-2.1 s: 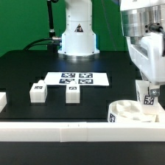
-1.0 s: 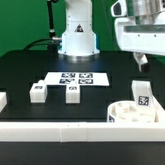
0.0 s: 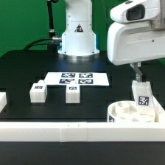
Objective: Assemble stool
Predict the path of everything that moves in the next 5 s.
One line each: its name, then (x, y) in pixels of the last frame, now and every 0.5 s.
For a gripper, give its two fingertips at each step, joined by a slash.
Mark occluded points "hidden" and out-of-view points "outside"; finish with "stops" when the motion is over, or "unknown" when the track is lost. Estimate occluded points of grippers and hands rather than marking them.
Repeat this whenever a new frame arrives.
white stool leg: (144, 99) (144, 99) (144, 99) (143, 99) (144, 99) (147, 98) (150, 98) (151, 99) (153, 99) (152, 99) (149, 98)
round white stool seat: (131, 115) (131, 115) (131, 115) (131, 115) (130, 115) (132, 115) (132, 115) (132, 115) (131, 114) (130, 112) (128, 112)
gripper: (145, 81)/outside (145, 87)/(164, 78) (143, 93)/(149, 81) (142, 92)/(143, 84) (140, 91)/(144, 85) (139, 88)/(153, 86) (143, 87)/(159, 87) (146, 86)/(161, 88) (152, 85)/(160, 90) (158, 86)/(157, 91) (159, 81)/(155, 91)

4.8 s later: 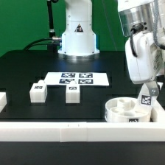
gripper: (160, 85)/(156, 92) (149, 67)/(147, 74) (141, 64)/(138, 71) (122, 66)/(120, 72) (91, 74)/(88, 80) (87, 75)/(93, 80) (84, 80)/(108, 83) (80, 81)/(111, 81) (64, 87)/(93, 86) (52, 90)/(79, 90) (58, 88)/(83, 87)

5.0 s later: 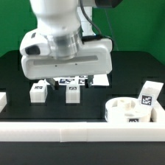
white stool leg: (73, 92) (73, 92) (73, 92) (73, 92) (73, 92) (76, 81) (81, 73) (91, 68) (94, 75) (103, 75) (107, 79)
gripper: (58, 88)/(83, 87) (56, 89)/(81, 88) (59, 92)/(84, 92) (61, 93)/(85, 93) (67, 95)/(80, 95) (69, 80)/(83, 80) (75, 71)/(89, 71) (83, 71)/(97, 71) (85, 75)/(100, 75) (96, 71)/(111, 71) (96, 71)/(112, 71)

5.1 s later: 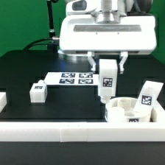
white stool leg: (108, 80) (110, 84) (121, 84) (120, 87) (119, 90) (117, 91) stops
gripper: (99, 72)/(115, 73) (102, 77)/(119, 77) (114, 77)/(130, 77) (112, 80)/(128, 80) (112, 84)/(127, 84) (112, 85)/(128, 85) (104, 78)/(135, 78) (100, 72)/(133, 72) (101, 76)/(133, 75) (101, 75)/(133, 75) (104, 74)/(133, 77)

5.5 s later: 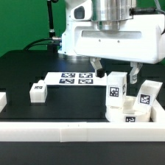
white stool leg: (147, 97) (148, 97) (148, 97) (148, 97) (149, 96) (148, 93) stops
white stool leg: (117, 91) (118, 91) (119, 91) (121, 92) (122, 93) (126, 94) (128, 95) stops
gripper: (103, 77)/(129, 82) (106, 80)/(125, 83) (109, 80)/(122, 82) (115, 80)/(121, 84) (122, 81)/(117, 85) (126, 82)/(116, 86) (132, 80)/(117, 88) (135, 67)/(129, 75) (127, 69)/(136, 73) (128, 73)/(155, 73) (126, 76)/(159, 73)

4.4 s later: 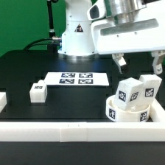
white stool leg: (148, 92) (148, 92) (148, 92) (148, 92) (148, 92) (148, 92) (147, 91) (146, 89) (145, 88) (137, 86) (133, 85)
white stool leg: (128, 95) (128, 95) (128, 95) (128, 95) (128, 95) (128, 95) (129, 95) (130, 94) (132, 94) (136, 95) (138, 96)
gripper: (127, 72)/(151, 73) (127, 76)/(159, 73) (114, 78)/(144, 72) (104, 80)/(131, 74) (105, 83)/(131, 75) (110, 85)/(136, 77) (113, 89)/(138, 81) (119, 87)/(133, 84) (119, 84)/(136, 86) (136, 81)/(149, 87) (139, 83)/(146, 90)

